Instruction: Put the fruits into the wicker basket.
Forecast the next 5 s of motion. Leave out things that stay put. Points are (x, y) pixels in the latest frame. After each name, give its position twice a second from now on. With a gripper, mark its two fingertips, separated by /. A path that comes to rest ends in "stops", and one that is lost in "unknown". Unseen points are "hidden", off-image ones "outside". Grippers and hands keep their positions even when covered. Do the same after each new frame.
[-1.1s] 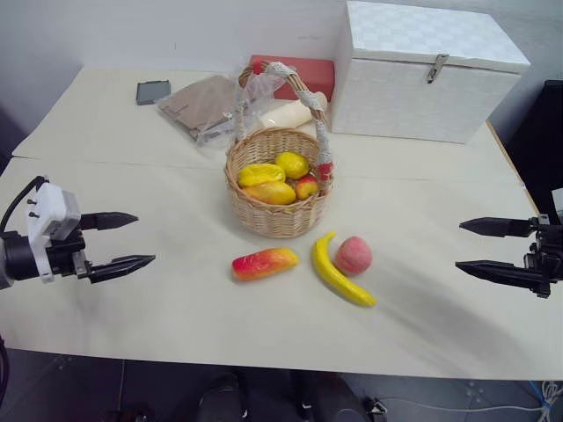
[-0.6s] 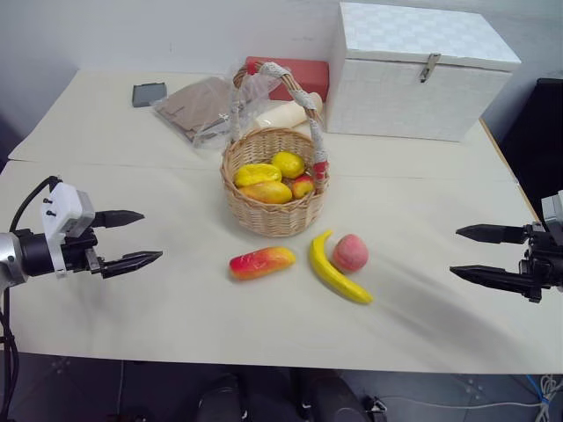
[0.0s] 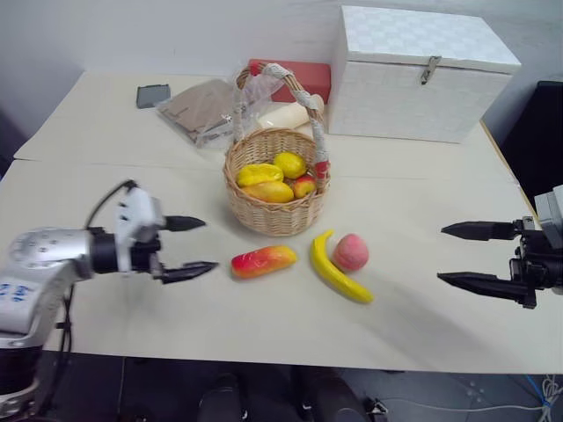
red-yellow mango: (264, 263) (264, 260) (262, 266) (242, 147) (270, 169) (282, 168) (282, 168) (280, 168) (279, 168) (275, 169) (273, 164)
yellow banana: (335, 272) (335, 272) (335, 272) (339, 272) (335, 272) (335, 272) (335, 272) (332, 271) (318, 254) (263, 178) (234, 161)
wicker basket: (278, 176) (278, 176) (278, 176) (283, 176) (278, 176) (278, 176) (277, 176) (275, 176) (274, 176) (268, 175) (259, 172)
left gripper: (207, 223)/(219, 265) (259, 244)/(267, 280) (256, 257)/(263, 280) (230, 144)/(247, 169) (258, 150)/(269, 181) (250, 184)/(243, 236) (262, 203)/(254, 255) (264, 201)/(254, 254) (253, 192)/(247, 243) (217, 162)/(223, 210) (214, 161)/(223, 209)
right gripper: (441, 230)/(436, 275) (399, 235)/(401, 296) (398, 220)/(397, 281) (390, 200)/(383, 258) (390, 196)/(378, 248) (381, 221)/(365, 261) (366, 244)/(351, 281) (351, 278)/(337, 307) (342, 267)/(330, 280) (299, 197)/(283, 214) (253, 171)/(238, 183)

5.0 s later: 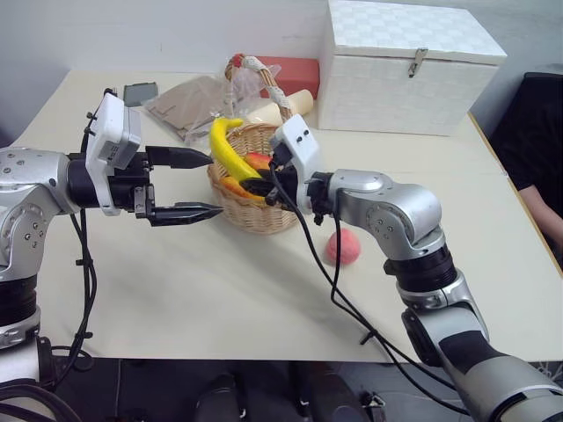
red-yellow mango: (273, 164) (281, 167) (281, 169) (278, 170) (278, 170) (274, 169) (273, 168) (270, 167) (267, 165) (282, 160) (328, 141)
yellow banana: (234, 161) (241, 174) (239, 179) (238, 178) (238, 178) (232, 179) (232, 180) (229, 184) (225, 183) (239, 175) (282, 145)
pink peach: (343, 247) (344, 248) (345, 248) (345, 248) (348, 250) (320, 215) (269, 166) (285, 178) (283, 179) (298, 176) (341, 164)
wicker basket: (259, 172) (265, 172) (266, 174) (265, 174) (265, 174) (259, 174) (257, 173) (255, 174) (254, 174) (269, 167) (316, 143)
left gripper: (214, 161)/(223, 209) (221, 161)/(229, 210) (243, 171)/(246, 222) (262, 188)/(259, 240) (269, 195)/(262, 248) (237, 180)/(239, 229) (203, 162)/(214, 210) (213, 161)/(224, 209) (235, 153)/(242, 202) (236, 148)/(244, 198) (247, 146)/(254, 194)
right gripper: (253, 171)/(238, 183) (269, 180)/(254, 200) (314, 216)/(298, 241) (365, 230)/(339, 255) (354, 236)/(321, 253) (326, 204)/(290, 223) (266, 154)/(233, 175) (270, 152)/(238, 173) (327, 149)/(297, 164) (323, 138)/(305, 141) (377, 117)/(366, 123)

